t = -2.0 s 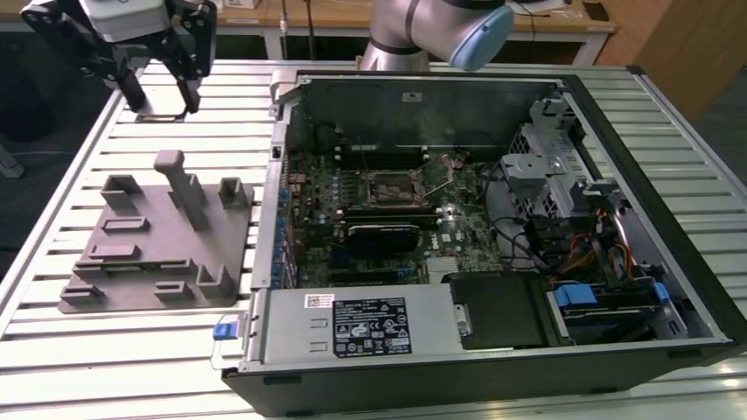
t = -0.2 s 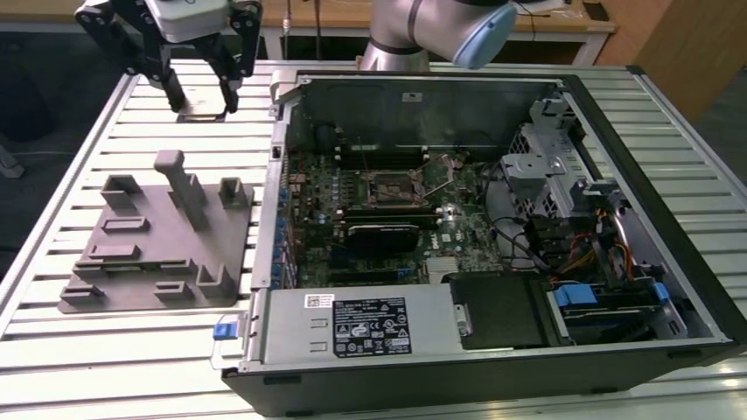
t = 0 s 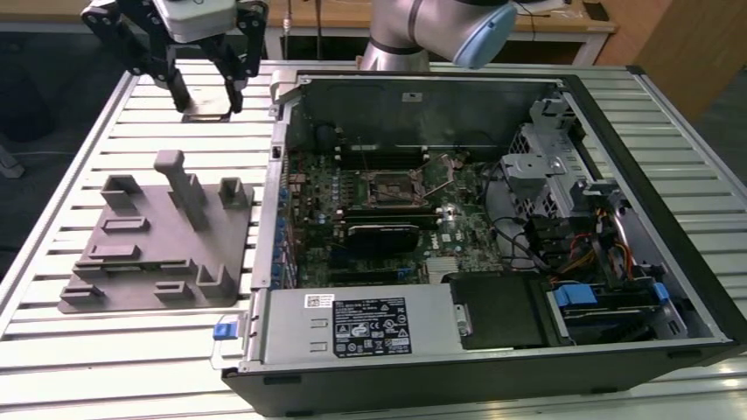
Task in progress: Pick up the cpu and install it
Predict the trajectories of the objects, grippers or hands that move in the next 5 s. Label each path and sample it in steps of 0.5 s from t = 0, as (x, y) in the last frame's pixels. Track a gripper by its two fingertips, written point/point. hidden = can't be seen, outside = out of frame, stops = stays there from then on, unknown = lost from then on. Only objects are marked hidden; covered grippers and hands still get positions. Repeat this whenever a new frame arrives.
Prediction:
silver square CPU: (208, 104) (222, 104) (235, 104) (247, 104) (259, 104) (273, 104) (287, 104) (303, 104) (318, 104) (331, 105) (344, 108)
gripper: (241, 114)/(195, 113) (252, 114)/(207, 113) (263, 114)/(219, 113) (275, 114)/(230, 113) (286, 114)/(242, 113) (299, 114)/(255, 113) (312, 114)/(269, 113) (327, 114)/(284, 113) (343, 114)/(300, 113) (355, 114)/(313, 114) (368, 118)/(326, 117)

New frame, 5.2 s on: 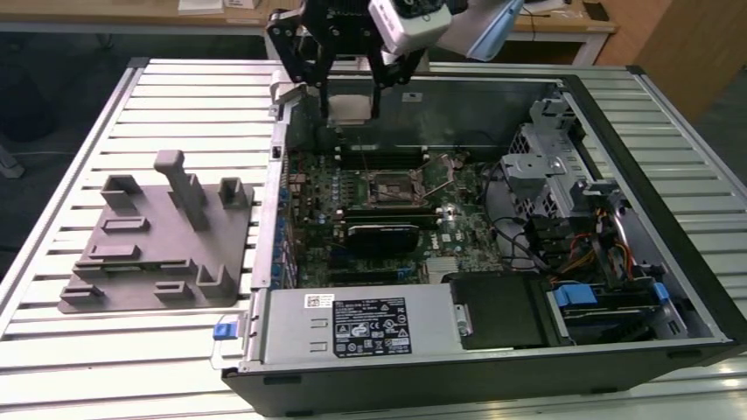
silver square CPU: (349, 110) (363, 116) (376, 122) (390, 129) (403, 135) (406, 138) (405, 142) (404, 146) (403, 148) stops
gripper: (374, 120)/(332, 119) (389, 126)/(349, 126) (404, 132)/(364, 132) (417, 138)/(379, 138) (424, 143)/(386, 143) (424, 146)/(386, 146) (422, 149)/(386, 148) (420, 152)/(385, 152) (419, 154)/(384, 154) stops

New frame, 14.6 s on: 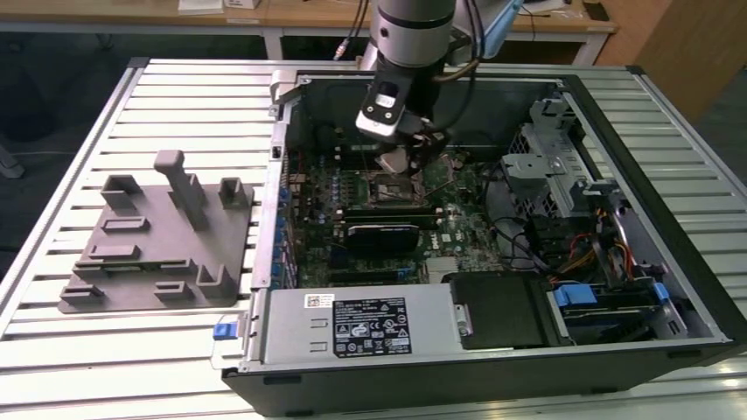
silver square CPU: (394, 162) (394, 163) (394, 163) (394, 164) (394, 165) (394, 165) (394, 165) (394, 166) (395, 169) (396, 174) (396, 178)
gripper: (409, 177)/(391, 159) (409, 179)/(393, 159) (408, 180)/(394, 159) (407, 181)/(396, 160) (406, 182)/(397, 160) (405, 183)/(399, 161) (404, 184)/(400, 162) (403, 186)/(400, 164) (402, 189)/(400, 167) (402, 192)/(399, 170) (402, 196)/(398, 174)

